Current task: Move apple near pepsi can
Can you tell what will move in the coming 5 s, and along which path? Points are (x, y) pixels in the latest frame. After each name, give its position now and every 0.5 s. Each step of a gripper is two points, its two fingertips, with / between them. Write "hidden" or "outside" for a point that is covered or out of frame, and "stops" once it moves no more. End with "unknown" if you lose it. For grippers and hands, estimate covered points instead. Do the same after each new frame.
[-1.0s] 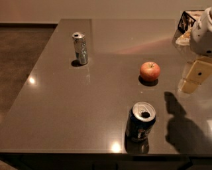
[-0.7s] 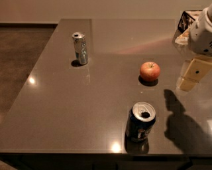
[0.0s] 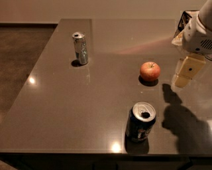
red apple: (150, 72) (150, 72) (150, 72) (150, 72) (150, 72) (150, 72) (149, 71) (148, 75) (152, 81) (156, 94) (158, 103)
robot gripper: (175, 90)/(173, 42) (169, 85)/(169, 41) (163, 81)/(165, 43) (161, 82)/(164, 46) (159, 84)/(161, 49) (155, 85)/(157, 54) (148, 82)/(149, 62) (148, 86)/(147, 65) (153, 94)/(149, 70) (160, 109)/(151, 81) (164, 118)/(152, 90)

